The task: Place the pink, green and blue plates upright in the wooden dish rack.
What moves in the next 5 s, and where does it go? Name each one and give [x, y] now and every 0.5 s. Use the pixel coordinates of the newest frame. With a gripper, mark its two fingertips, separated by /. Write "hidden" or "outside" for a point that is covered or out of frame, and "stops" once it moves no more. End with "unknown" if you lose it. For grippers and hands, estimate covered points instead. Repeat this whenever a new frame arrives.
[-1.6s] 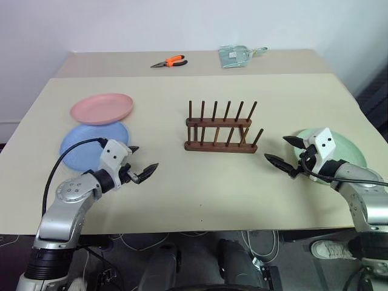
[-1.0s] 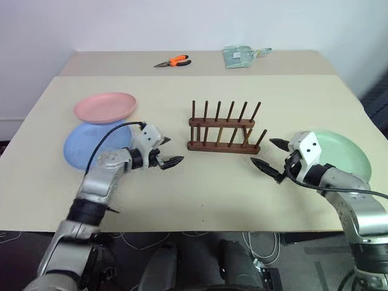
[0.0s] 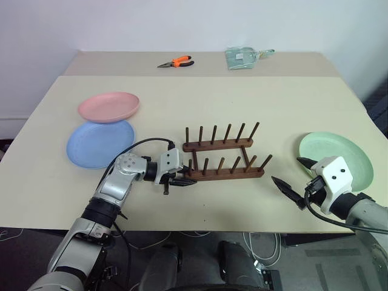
wooden dish rack: [225, 154] [224, 146] [223, 138] [222, 132] [221, 129] stops
pink plate: [105, 109] [105, 109] [105, 109] [105, 109] [105, 109] [107, 105] [138, 80] [210, 63] [249, 63] [276, 62] [270, 76]
left gripper: [193, 170]/[198, 182] [193, 166]/[196, 173] [193, 161]/[195, 164] [140, 120]/[151, 117] [86, 89]/[103, 83] [86, 111]/[90, 116] [118, 95]/[122, 98] [180, 73]/[182, 77] [185, 90]/[192, 96] [176, 116]/[188, 127] [201, 142]/[209, 158]
right gripper: [296, 158]/[271, 176] [273, 159]/[258, 169] [249, 160]/[245, 162] [245, 153]/[233, 163] [239, 150]/[220, 168] [241, 147]/[221, 166] [244, 127]/[224, 152] [227, 100]/[222, 114] [243, 92]/[242, 94] [272, 82]/[266, 85] [269, 87]/[265, 89]

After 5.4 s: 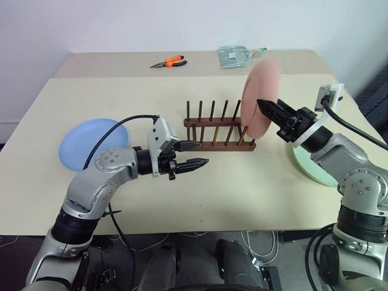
pink plate: [261, 96] [260, 110] [259, 110] [256, 109] [256, 109] [256, 109] [256, 109] [256, 109] [256, 109] [253, 108] [253, 108]
green plate: [330, 159] [333, 160] [333, 151] [320, 100] [261, 36] [235, 81] [226, 109] [228, 109] [229, 109] [225, 108] [225, 108]
blue plate: [95, 145] [97, 144] [97, 144] [95, 145] [95, 145] [95, 145] [95, 145] [95, 144] [95, 142] [155, 79] [161, 65]
left gripper: [202, 144]/[210, 160] [203, 149]/[211, 165] [209, 153]/[216, 170] [202, 151]/[209, 167] [184, 146]/[192, 161] [186, 146]/[195, 161] [169, 130]/[185, 151] [92, 143]/[99, 153] [70, 156]/[74, 159] [118, 71]/[120, 75] [115, 66]/[122, 70]
right gripper: [261, 99]/[256, 100] [324, 101]/[301, 109] [308, 157]/[302, 162] [312, 101]/[307, 102] [282, 4]/[276, 5] [241, 59]/[236, 59] [258, 43]/[241, 44] [200, 86]/[188, 115] [178, 104]/[167, 142] [169, 101]/[166, 134] [162, 105]/[164, 110]

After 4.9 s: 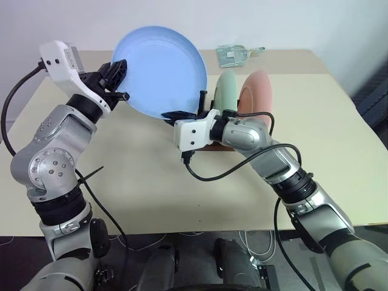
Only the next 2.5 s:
blue plate: [159, 73] [170, 35] [192, 66] [193, 88] [196, 101] [199, 108]
left gripper: [124, 59]/[127, 64] [80, 92]/[104, 95] [127, 132]/[148, 141] [145, 142]/[163, 154] [146, 143]/[164, 155] [139, 143]/[157, 154]
right gripper: [161, 114]/[164, 119] [169, 68]/[164, 72] [189, 66]/[185, 67] [189, 68]/[185, 69] [247, 59]/[226, 72] [318, 76]/[288, 91]

